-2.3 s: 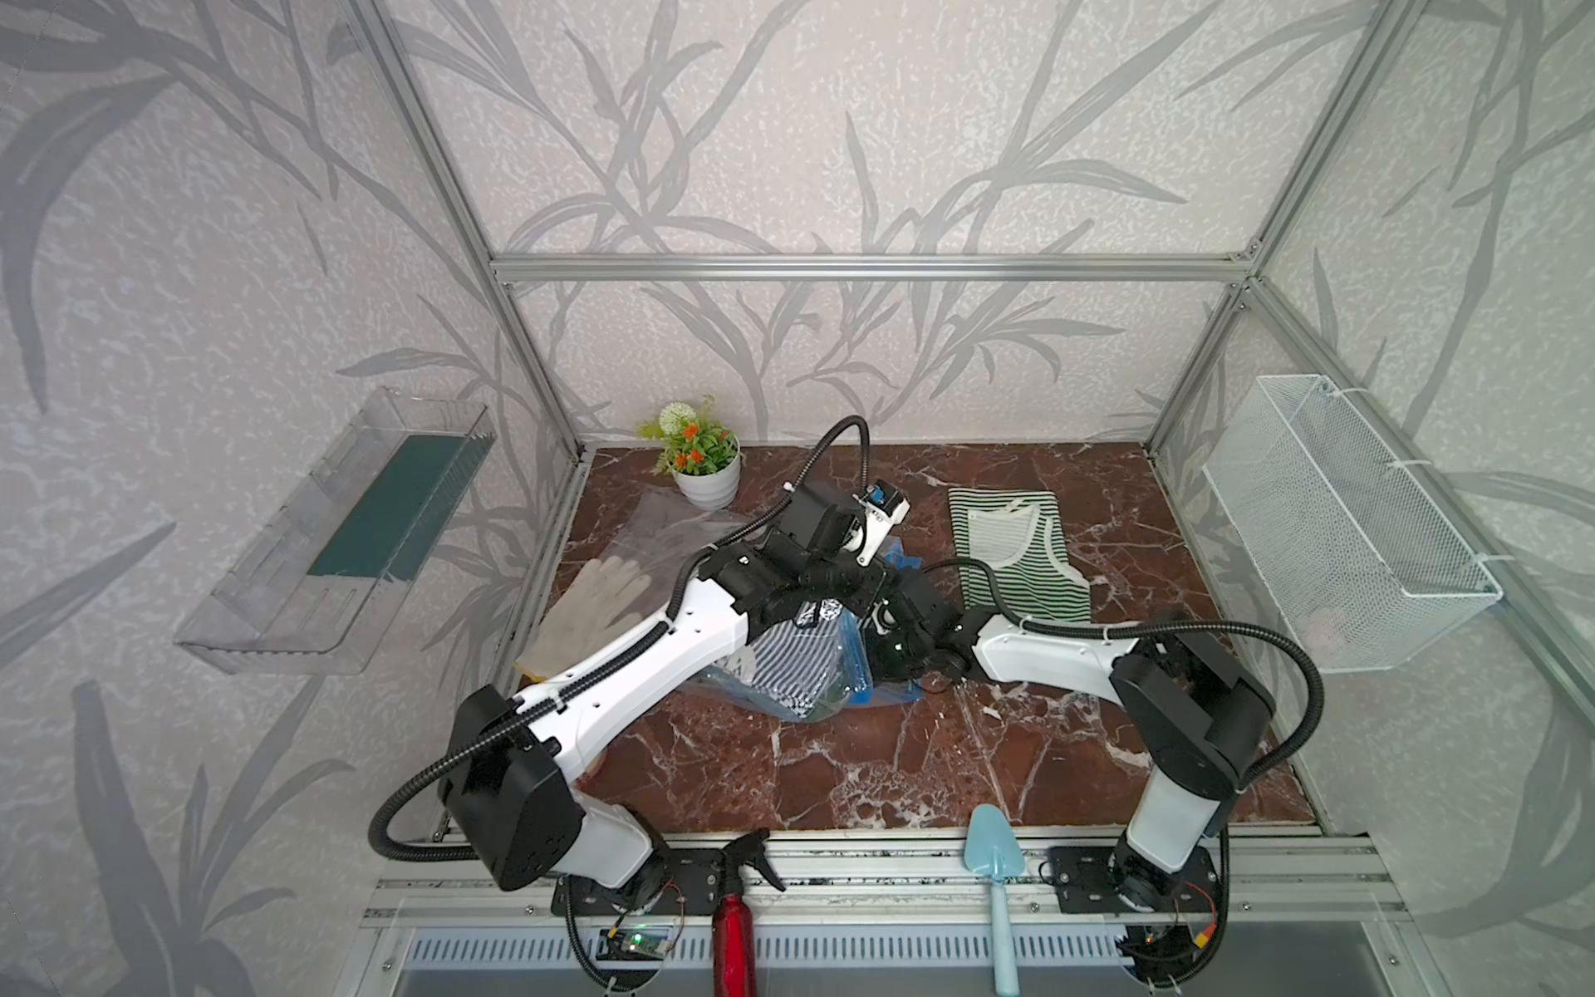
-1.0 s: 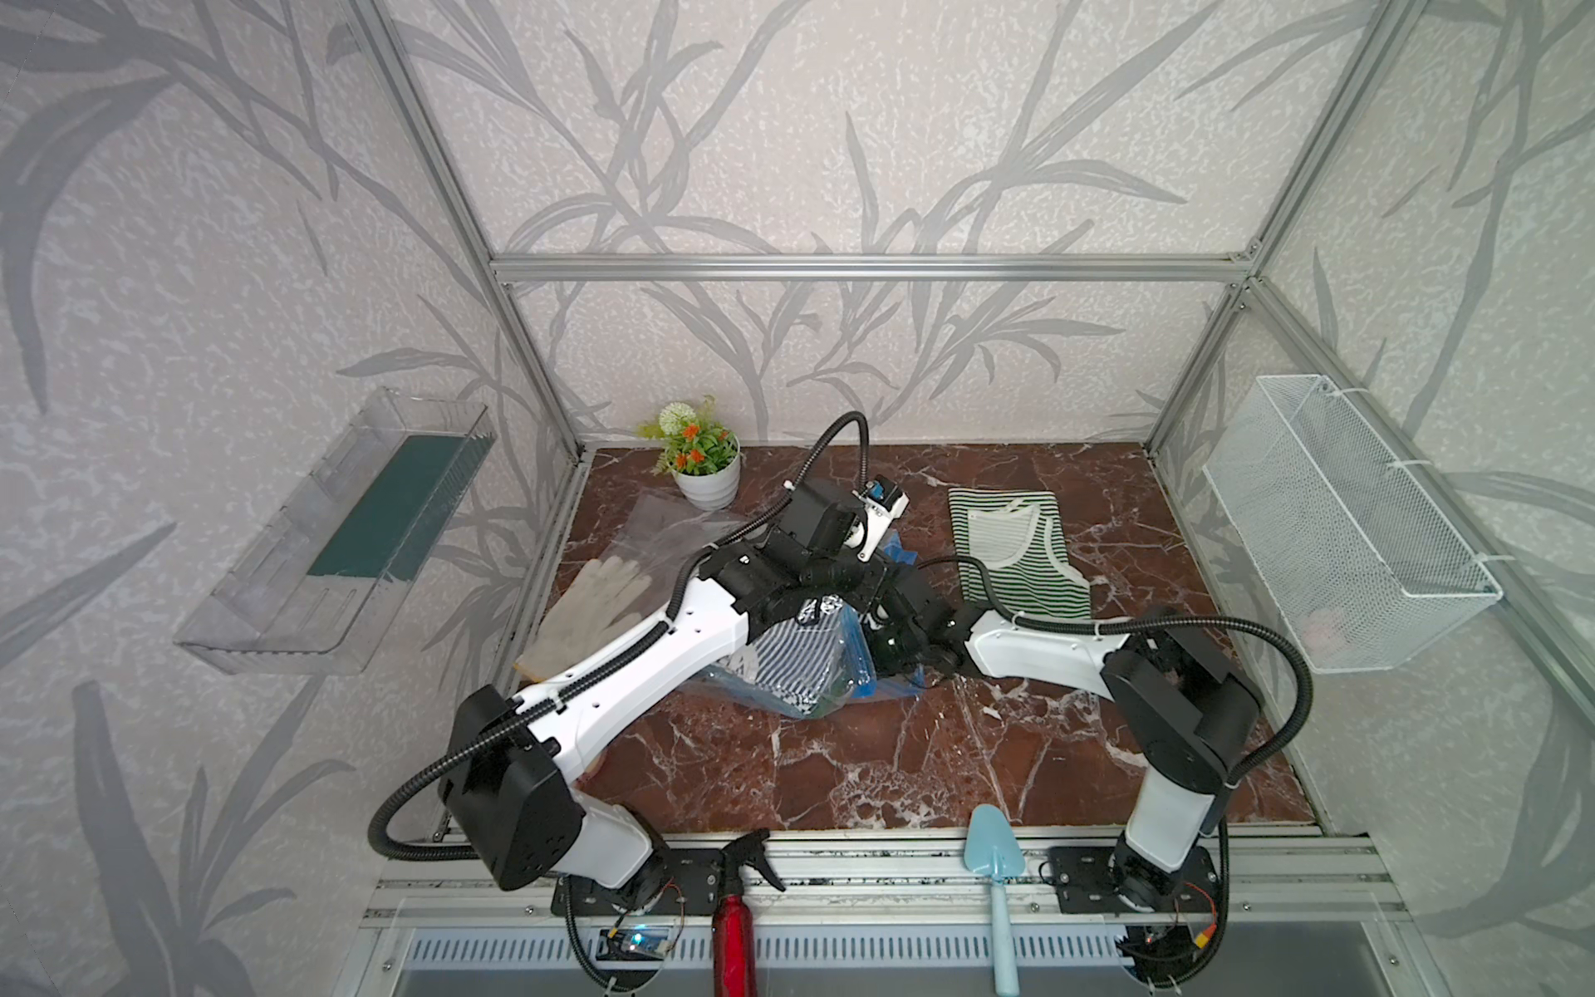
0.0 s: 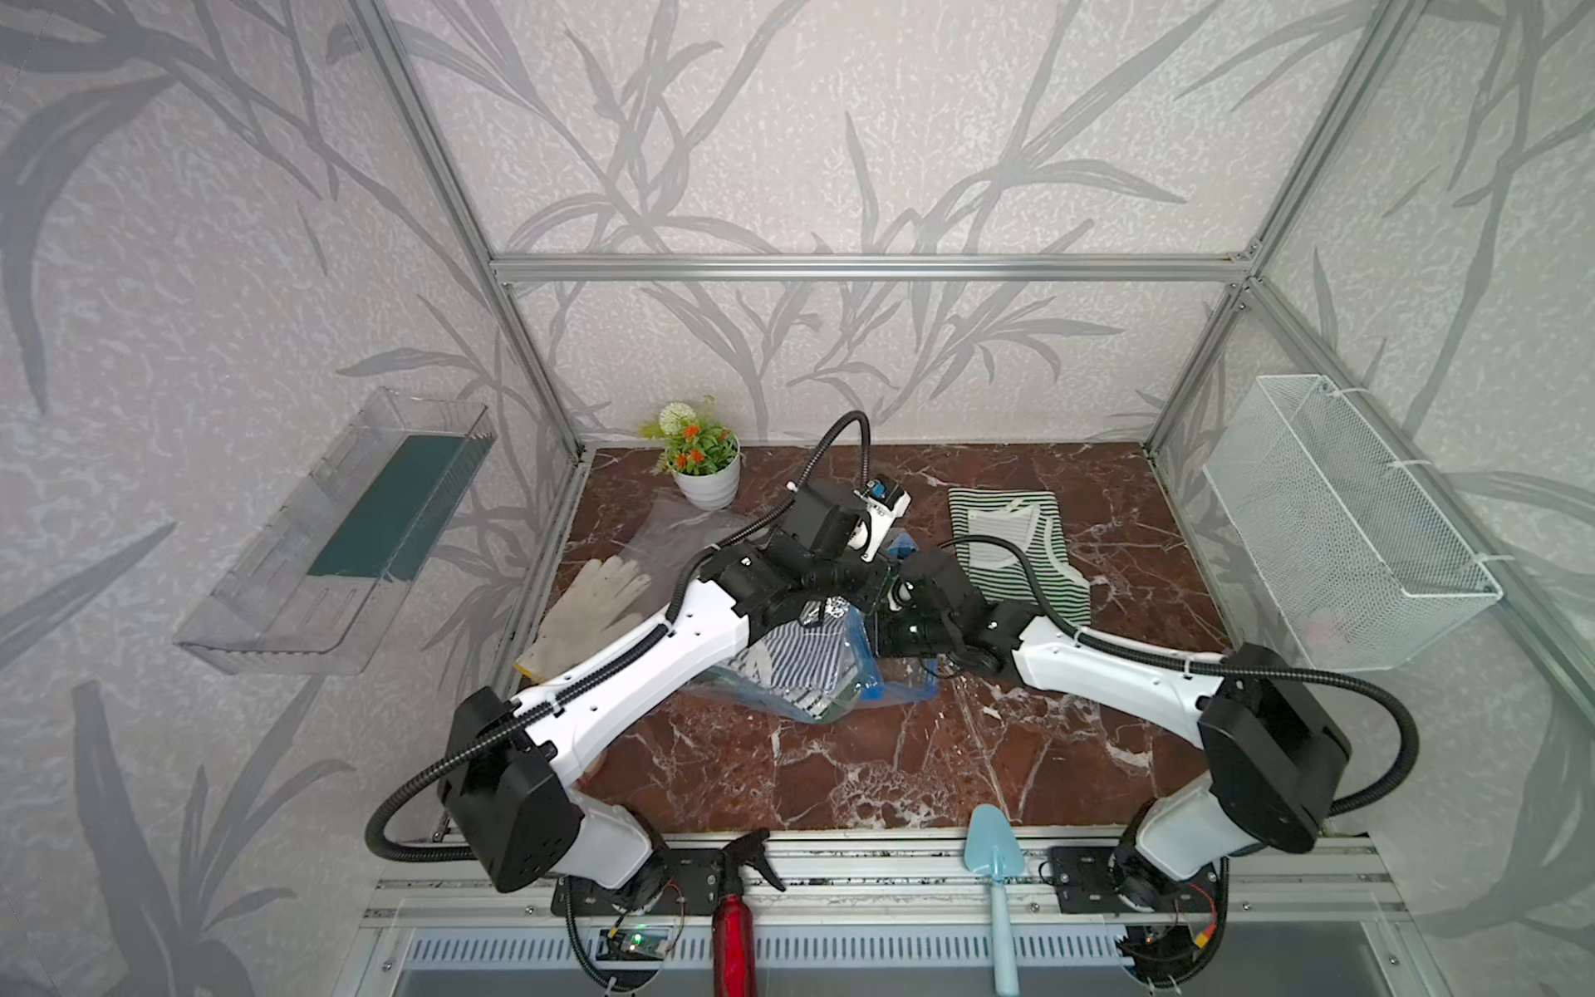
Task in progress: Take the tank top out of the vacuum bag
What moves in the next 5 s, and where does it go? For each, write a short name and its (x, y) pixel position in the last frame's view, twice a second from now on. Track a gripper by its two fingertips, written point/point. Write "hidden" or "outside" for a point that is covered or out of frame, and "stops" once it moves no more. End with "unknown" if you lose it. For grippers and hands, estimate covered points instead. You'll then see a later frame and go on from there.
navy thin-striped tank top: (802, 643) (820, 647) (827, 650) (831, 652) (832, 653) (832, 652) (832, 651) (861, 640) (889, 630) (934, 615) (983, 599)
robot's right gripper: (847, 633)/(848, 633) (867, 647)/(868, 647) (883, 657)/(884, 658) (884, 666)/(900, 670) (872, 668)/(902, 675) (864, 665)/(871, 667) (868, 653)/(870, 654) (894, 647)/(896, 647) (927, 635)/(929, 636) (952, 611)/(954, 612) (998, 577)/(999, 578)

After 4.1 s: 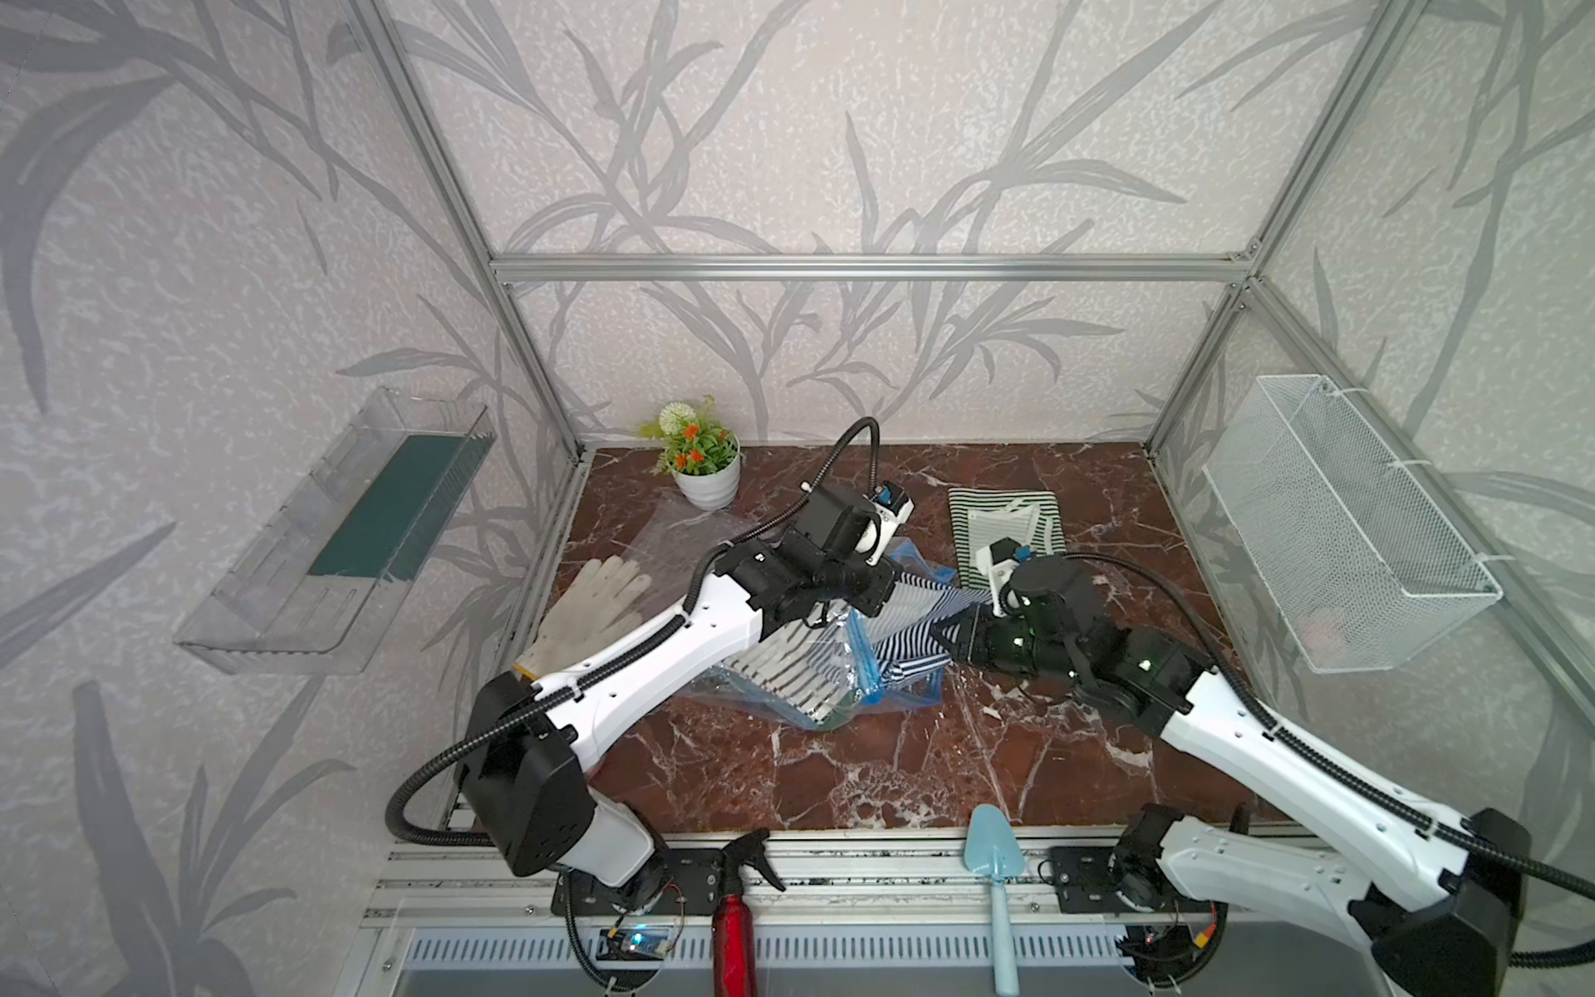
navy thin-striped tank top: (895, 628) (944, 612) (993, 596) (1033, 577) (1028, 538) (1011, 507) (1010, 481) (1013, 451) (1008, 462) (1004, 496) (1009, 526)
robot's right gripper: (933, 629)/(935, 629) (959, 610)/(961, 611) (1007, 568)/(1009, 569) (1061, 512)/(1063, 514) (1052, 474)/(1053, 475) (1034, 451)/(1036, 452) (1032, 418)/(1033, 418) (1030, 390)/(1032, 391) (1024, 427)/(1026, 427) (1036, 464)/(1038, 465) (1044, 514)/(1046, 515)

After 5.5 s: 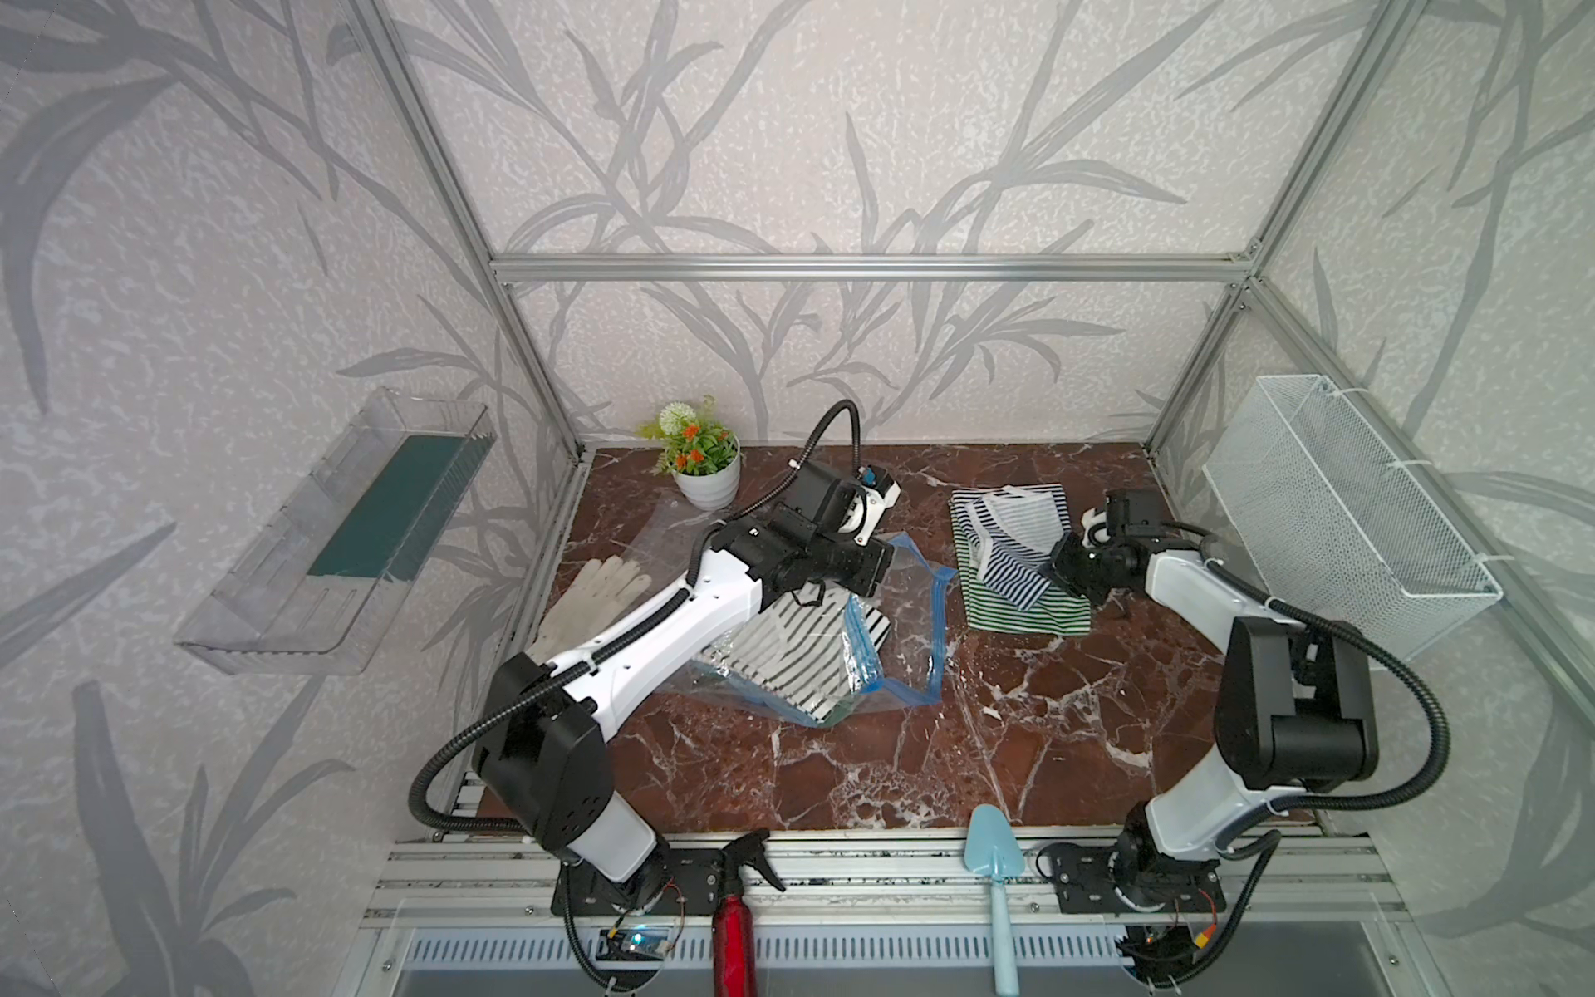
robot's right gripper: (1038, 570)/(1041, 572) (1045, 591)/(1067, 606) (1000, 594)/(1022, 593) (1008, 598)/(1040, 594) (1008, 614)/(1034, 613) (1015, 616)/(1030, 615) (1020, 612)/(1022, 612) (1007, 589)/(1009, 589) (986, 588)/(988, 588) (975, 601)/(993, 604) (1060, 604)/(1074, 612)

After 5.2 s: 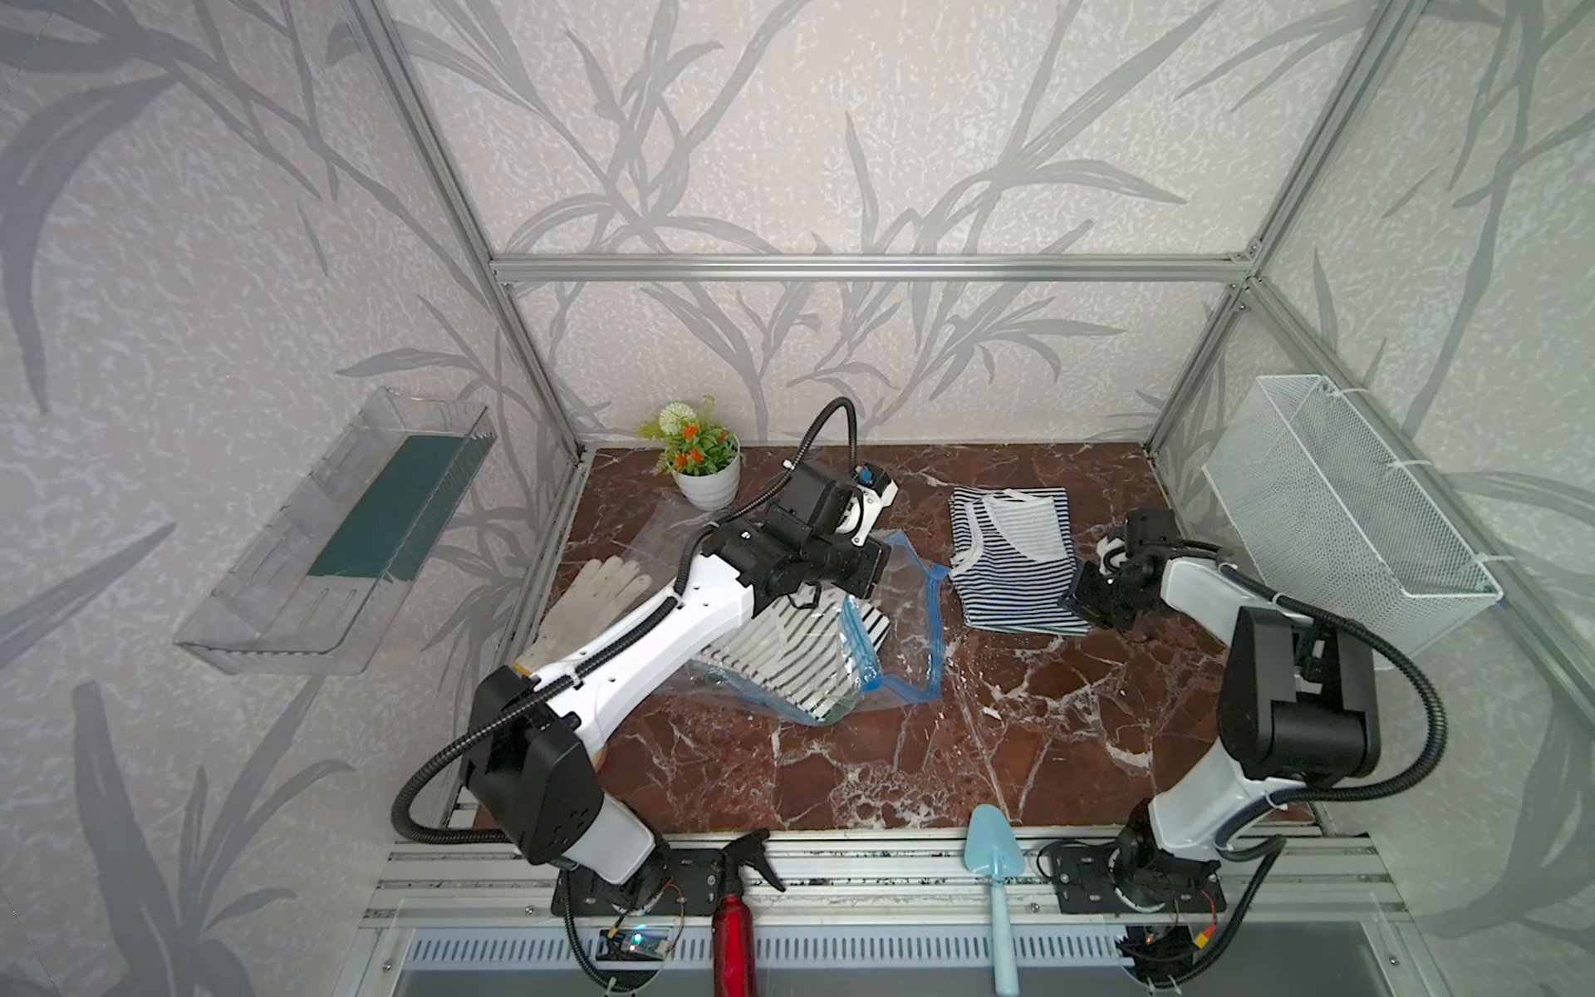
robot's right gripper: (1058, 601)/(1071, 610) (1062, 618)/(1074, 626) (1056, 577)/(1072, 584) (1011, 503)/(1024, 511) (1014, 486)/(1022, 496) (1020, 481)/(1025, 490) (1040, 464)/(1042, 473) (1039, 476)/(1042, 484) (996, 454)/(1000, 462) (946, 462)/(949, 470) (944, 464)/(947, 472)

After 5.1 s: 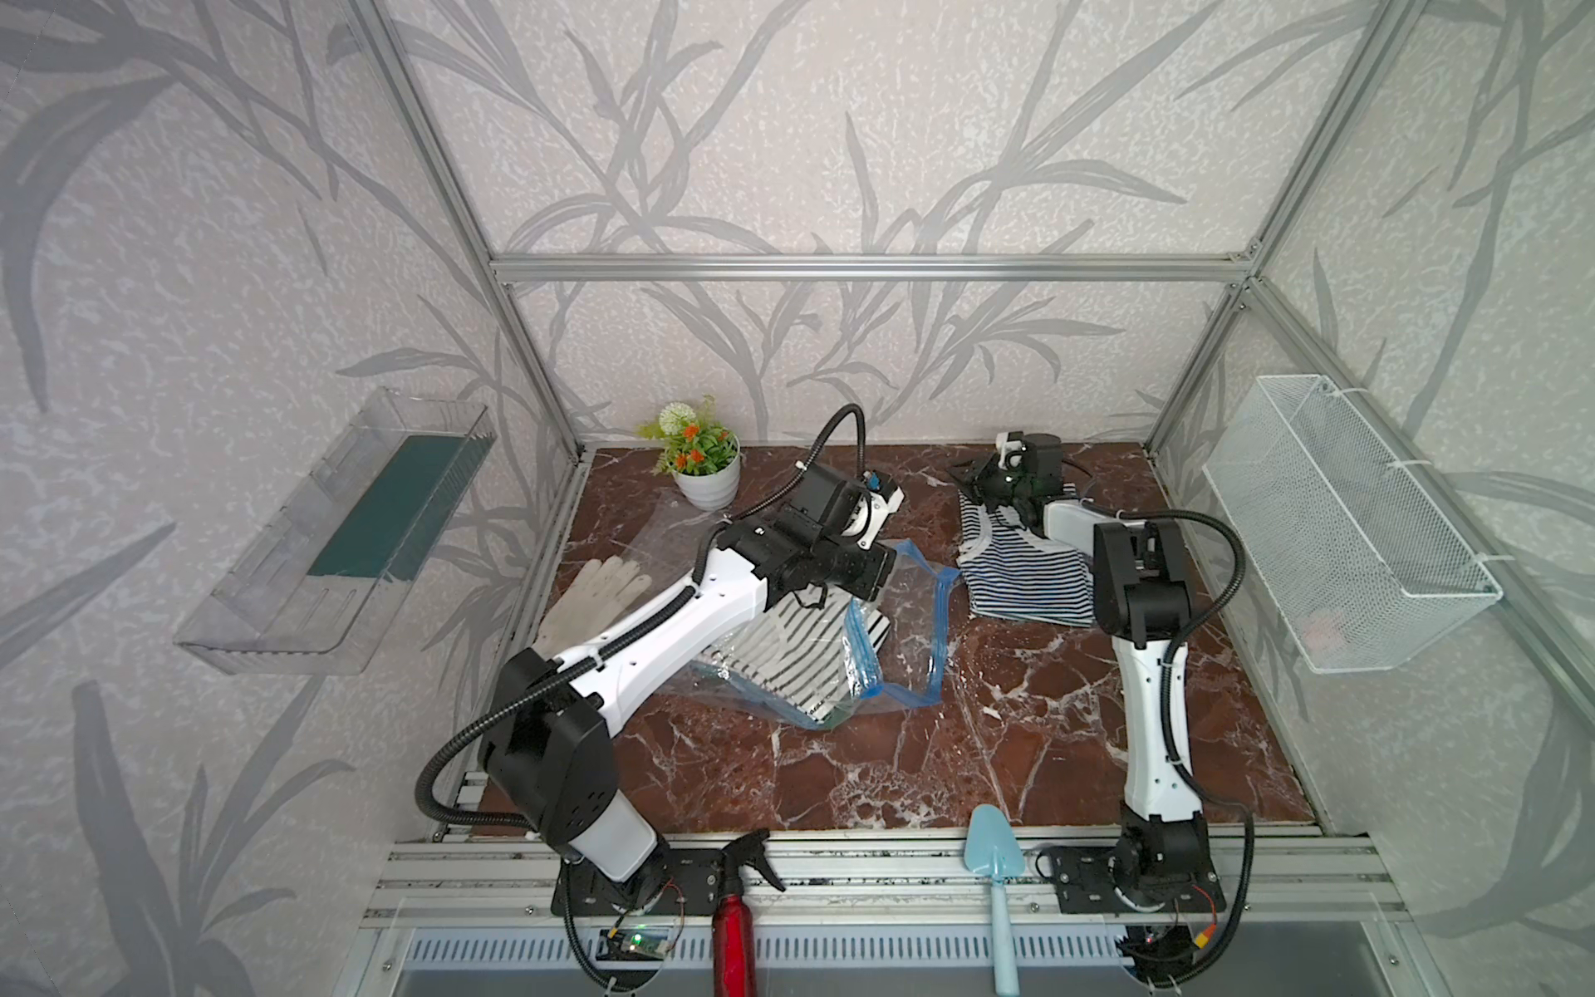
robot's right gripper: (946, 464)/(950, 472) (967, 519)/(971, 527) (970, 570)/(991, 583) (901, 651)/(921, 654) (870, 669)/(885, 670) (852, 664)/(872, 666) (849, 668)/(870, 671) (851, 664)/(863, 665) (854, 657)/(856, 657) (853, 640)/(855, 641) (882, 641)/(883, 641)

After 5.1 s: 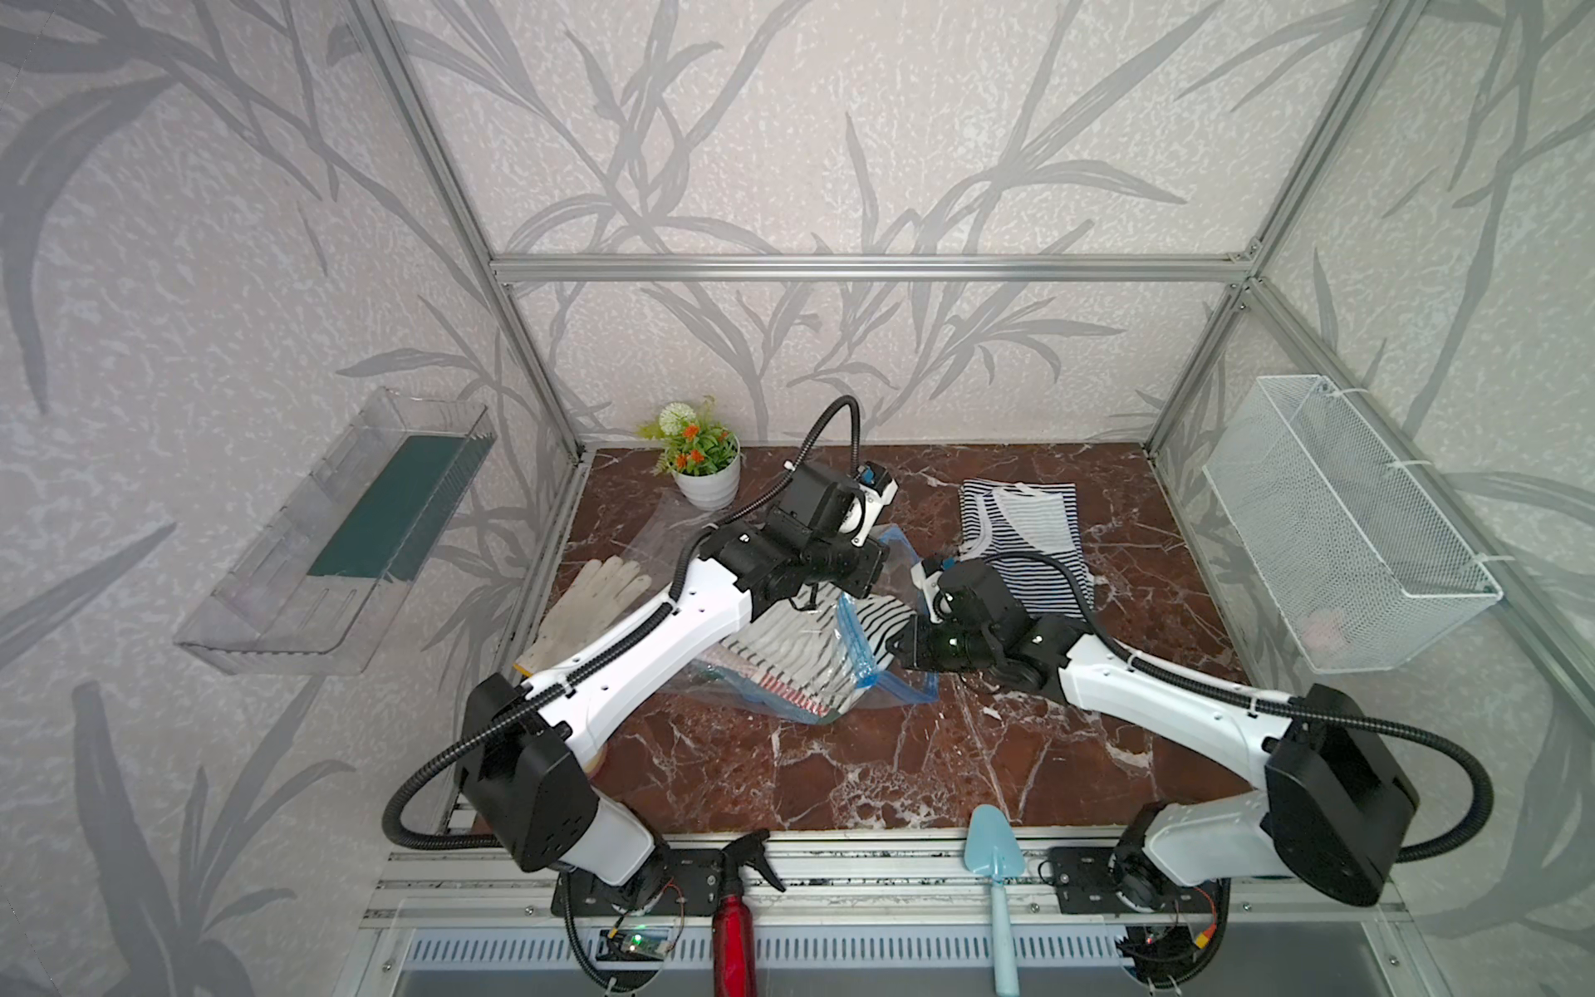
white tank top with black stripes: (812, 641) (823, 639) (827, 640) (827, 641) (830, 640) (847, 633) (864, 626) (901, 623) (939, 619) (992, 599) (1052, 566)
robot's right gripper: (888, 643)/(890, 643) (893, 652)/(904, 655) (888, 665)/(911, 672) (887, 669)/(911, 676) (883, 658)/(885, 658) (887, 641)/(889, 642) (911, 622)/(913, 623) (939, 602)/(941, 602) (968, 576)/(970, 577) (1021, 562)/(1022, 564) (1075, 510)/(1076, 512)

